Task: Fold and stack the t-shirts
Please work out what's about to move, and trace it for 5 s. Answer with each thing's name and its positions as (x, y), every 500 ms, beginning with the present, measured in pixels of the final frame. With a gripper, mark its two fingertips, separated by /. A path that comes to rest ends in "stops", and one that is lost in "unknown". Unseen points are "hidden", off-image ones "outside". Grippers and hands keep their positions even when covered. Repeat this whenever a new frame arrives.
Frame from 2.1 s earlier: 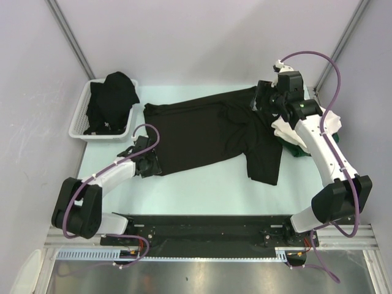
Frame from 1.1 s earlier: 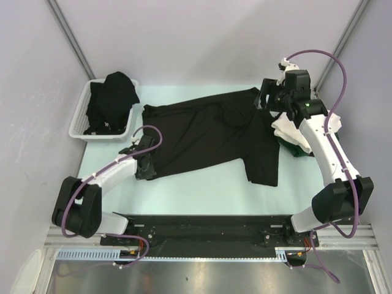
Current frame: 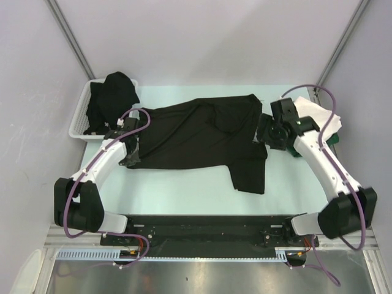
robot's left gripper: (127, 165)/(127, 165) (129, 164)/(129, 164) (130, 163)/(130, 163) (130, 163)/(130, 163) (130, 163)/(130, 163) (130, 163)/(130, 163) (130, 164)/(130, 164) (127, 161)/(127, 161) (119, 160)/(119, 160) (114, 160)/(114, 160) (110, 153)/(110, 153)
robot's right gripper: (255, 141)/(271, 146) (253, 171)/(269, 178) (254, 183)/(268, 189) (257, 189)/(271, 195) (258, 193)/(270, 198) (254, 189)/(264, 192) (257, 189)/(258, 190) (259, 186)/(259, 186) (264, 187)/(264, 187) (267, 182)/(267, 182) (278, 159)/(278, 159)

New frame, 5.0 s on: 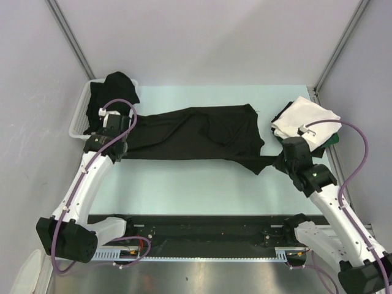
robot's left gripper: (110, 154)/(110, 154) (111, 150)/(111, 150) (114, 143)/(114, 143) (120, 132)/(120, 132) (125, 124)/(125, 124) (124, 125)/(124, 125) (128, 123)/(128, 123) (125, 121)/(132, 122) (120, 122)/(132, 123) (116, 110)/(131, 110) (126, 109)/(140, 110)
robot's right gripper: (277, 160)/(277, 160) (271, 146)/(271, 146) (269, 130)/(269, 130) (267, 121)/(267, 121) (262, 114)/(262, 114) (260, 114)/(260, 114) (256, 113)/(258, 114) (254, 112)/(261, 114) stops

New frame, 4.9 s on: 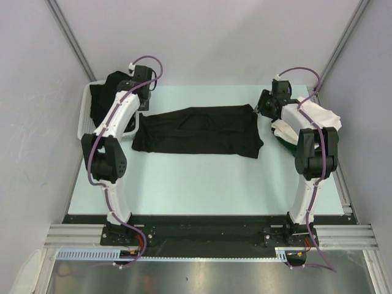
white plastic basket: (109, 110) (109, 110) (109, 110) (105, 112) (99, 113) stops
robot's left gripper: (123, 108)/(138, 109) (134, 117)/(146, 119) (138, 118)/(138, 118) (131, 122)/(131, 122) (117, 127)/(126, 128) (114, 120)/(125, 120) (128, 106)/(140, 106) (143, 105)/(156, 106) (145, 105)/(158, 107) (150, 111)/(162, 113) (151, 111)/(163, 113)
robot's right gripper: (255, 111)/(263, 114) (261, 112)/(269, 115) (260, 111)/(268, 115) (260, 111)/(267, 115) (259, 110)/(267, 115) (259, 102)/(267, 106) (247, 100)/(256, 103) (242, 102)/(250, 105) (243, 105)/(250, 108) (243, 111)/(250, 114) (243, 114)/(248, 116)

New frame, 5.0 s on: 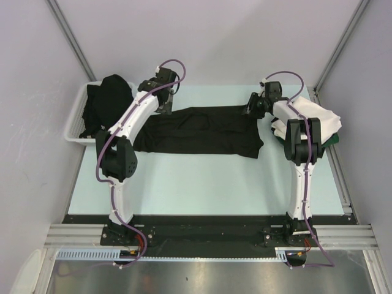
robot's right gripper: (243, 114)/(248, 116) (244, 113)/(246, 114) (243, 113)/(246, 114) (249, 112)/(253, 114) (246, 112)/(250, 114) (245, 113)/(245, 113) (246, 106)/(246, 106) (246, 107)/(248, 108) (248, 109)/(250, 110) (245, 112)/(247, 114) (245, 113)/(245, 113)

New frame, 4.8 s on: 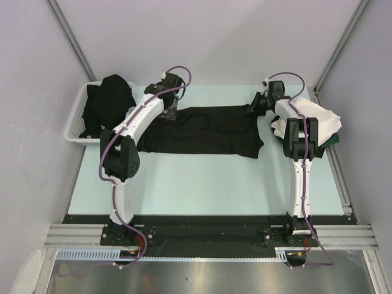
robot's left gripper: (154, 117)/(167, 119) (154, 117)/(167, 120) (154, 120)/(167, 123) (155, 121)/(168, 124) (155, 121)/(168, 124) (166, 121)/(178, 122) (197, 122)/(207, 121) (208, 117)/(218, 116) (212, 120)/(218, 120) (216, 121)/(216, 121) (216, 112)/(216, 112)
robot's right gripper: (245, 113)/(246, 113) (245, 110)/(245, 110) (246, 102)/(246, 102) (248, 94)/(248, 94) (248, 93)/(248, 93) (245, 90)/(250, 102) (243, 86)/(254, 95) (244, 105)/(257, 114) (245, 106)/(259, 114) (243, 112)/(256, 120) (233, 125)/(247, 132)

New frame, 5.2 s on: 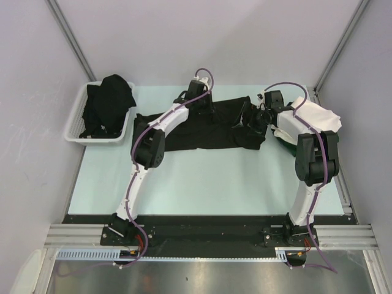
robot's left gripper: (215, 110)/(215, 110) (212, 92)/(212, 92) (215, 82)/(217, 81) (220, 84)/(221, 83) (240, 89)/(240, 89) (229, 92)/(233, 92) (212, 105)/(215, 104) (197, 100)/(201, 101) (193, 107)/(197, 108) (190, 108)/(194, 109) (189, 111)/(193, 111)
robot's right gripper: (233, 127)/(248, 134) (233, 130)/(248, 137) (234, 127)/(248, 135) (233, 122)/(247, 131) (235, 120)/(248, 129) (240, 116)/(252, 127) (220, 125)/(233, 133) (223, 130)/(238, 135) (220, 132)/(239, 129) (230, 124)/(249, 123) (224, 129)/(240, 127)

